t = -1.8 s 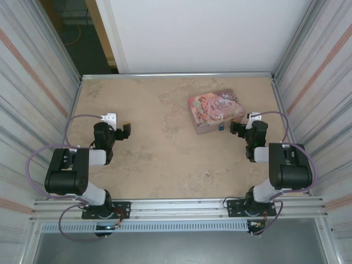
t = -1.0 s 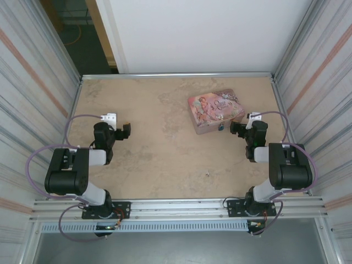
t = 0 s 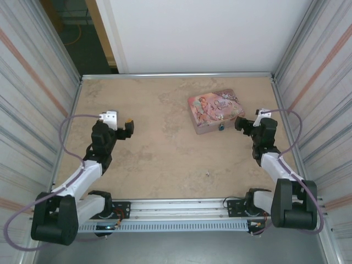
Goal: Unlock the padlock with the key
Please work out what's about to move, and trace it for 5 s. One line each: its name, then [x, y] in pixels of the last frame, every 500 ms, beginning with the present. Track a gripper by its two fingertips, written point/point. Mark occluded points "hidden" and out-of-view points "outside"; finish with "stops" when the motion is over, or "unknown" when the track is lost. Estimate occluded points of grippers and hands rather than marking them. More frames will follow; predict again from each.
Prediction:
pink illustrated tin box: [216, 111] [216, 111] [216, 111] [216, 111] [216, 111] [215, 112] [215, 112] [205, 117] [194, 122] [183, 126] [178, 128]
small blue padlock: [221, 127] [221, 127] [221, 127] [221, 127] [221, 127] [220, 128] [219, 128] [207, 134] [194, 140] [180, 144] [171, 145]
robot's left gripper: [110, 119]/[129, 120] [129, 130]/[146, 127] [158, 124]/[173, 123] [178, 121]/[192, 119] [186, 119]/[199, 116] [193, 118]/[205, 115] [192, 118]/[205, 115] [182, 122]/[196, 118] [170, 126]/[183, 122] [158, 126]/[171, 121] [153, 124]/[166, 118]
robot's right gripper: [241, 117]/[259, 121] [246, 115]/[260, 124] [242, 112]/[251, 121] [240, 105]/[249, 114] [235, 103]/[244, 111] [230, 102]/[239, 109] [228, 105]/[238, 111] [220, 113]/[229, 118] [207, 123]/[218, 126] [194, 132]/[205, 134] [186, 138]/[198, 139]

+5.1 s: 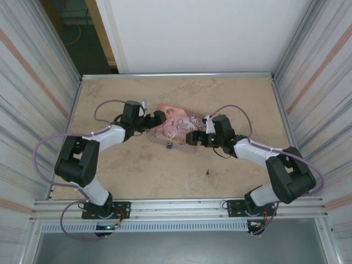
robot's left gripper: [153, 124]/[166, 118] [153, 124]/[166, 118] [149, 121]/[162, 116] [139, 131]/[153, 127] [142, 152]/[156, 149] [146, 165]/[160, 162] [147, 166]/[161, 162] [147, 166]/[161, 162] [147, 166]/[161, 162] [146, 164]/[160, 160] [150, 161]/[161, 154]
robot's right gripper: [185, 138]/[198, 139] [185, 139]/[199, 139] [192, 139]/[207, 139] [202, 147]/[219, 148] [204, 161]/[220, 161] [202, 171]/[215, 170] [204, 173]/[213, 172] [206, 173]/[211, 173] [208, 173]/[209, 172] [207, 171]/[207, 171] [202, 164]/[202, 164]

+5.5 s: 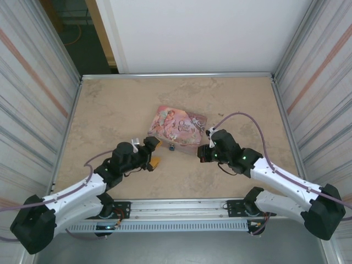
robot's left gripper: [160, 158]/[162, 143] [171, 151]/[169, 136] [177, 146]/[175, 133] [176, 142]/[175, 134] [175, 139]/[175, 137] [173, 137]/[173, 137] [162, 122]/[162, 122] [164, 122]/[164, 122] [164, 121]/[164, 122] stops
robot's right gripper: [198, 150]/[198, 150] [183, 138]/[183, 138] [171, 141]/[171, 141] [173, 140]/[173, 140] [174, 138]/[174, 138] [175, 140]/[177, 139] [178, 131]/[185, 128] [165, 137]/[169, 134] [164, 136]/[166, 134] [163, 134]/[164, 133] [166, 131]/[166, 131]

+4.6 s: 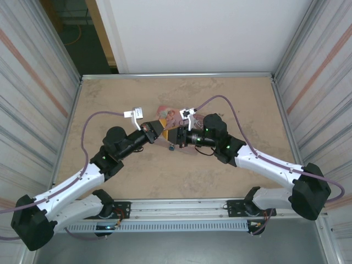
small blue padlock: [172, 147] [172, 147] [172, 147] [172, 147] [172, 147] [172, 147] hidden hidden [165, 145] stops
small silver key: [164, 129] [166, 129] [174, 136] [182, 137] [188, 137] [190, 141] [188, 141] [184, 141] [182, 140] stops
robot's left gripper: [166, 121]/[166, 121] [166, 120]/[166, 120] [154, 124]/[162, 125] [147, 140]/[160, 143] [157, 153]/[168, 156] [164, 150]/[175, 153] [165, 148]/[175, 150] [165, 147]/[175, 149] [162, 147]/[172, 151] [161, 146]/[171, 149] [162, 145]/[170, 148]
robot's right gripper: [163, 132]/[164, 132] [167, 131]/[167, 131] [176, 135]/[176, 135] [183, 135]/[184, 135] [189, 137]/[189, 137] [191, 140]/[191, 140] [189, 140]/[189, 140] [186, 140]/[186, 140] stops

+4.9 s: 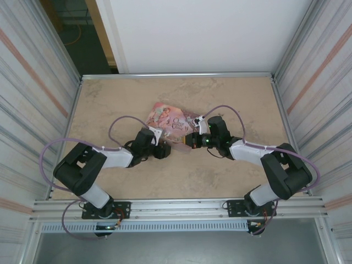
pink illustrated tin box: [172, 128] [172, 128] [172, 128] [174, 128] [176, 130] stops
small blue padlock: [164, 144] [164, 144] [164, 144] [166, 144] [167, 143] [170, 141] [171, 139] stops
small silver key: [180, 140] [180, 140] [180, 140] [183, 141] [188, 143] [189, 151] [185, 156] [182, 153] [179, 151] stops
robot's left gripper: [162, 146]/[170, 149] [163, 146]/[170, 148] [165, 146]/[170, 148] [167, 147]/[170, 148] [168, 148]/[171, 148] [171, 149]/[174, 148] [173, 148]/[176, 146] stops
robot's right gripper: [183, 139]/[183, 139] [183, 139]/[183, 139] [183, 139]/[183, 139] [184, 140]/[185, 140] [190, 141]/[190, 141] [190, 151]/[190, 151] [186, 159]/[186, 159] [183, 156]/[183, 156] [181, 154]/[182, 154] [179, 152]/[179, 152] [179, 152]/[179, 152]

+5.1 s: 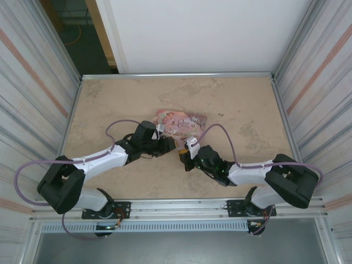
pink illustrated tin box: [178, 130] [178, 130] [178, 129] [178, 129] [178, 128] [177, 128] [177, 128] [175, 128] [173, 127] stops
small silver key: [178, 150] [178, 149] [178, 148] [179, 147] [179, 146] [178, 146] [178, 145] [177, 144] stops
robot's right gripper: [179, 152]/[179, 152] [179, 151]/[180, 151] [180, 150]/[180, 150] [180, 149]/[180, 149] [179, 149]/[180, 148] [179, 148]/[179, 148] [179, 147]/[180, 147] [178, 146]/[178, 146] [176, 146]/[176, 145] stops

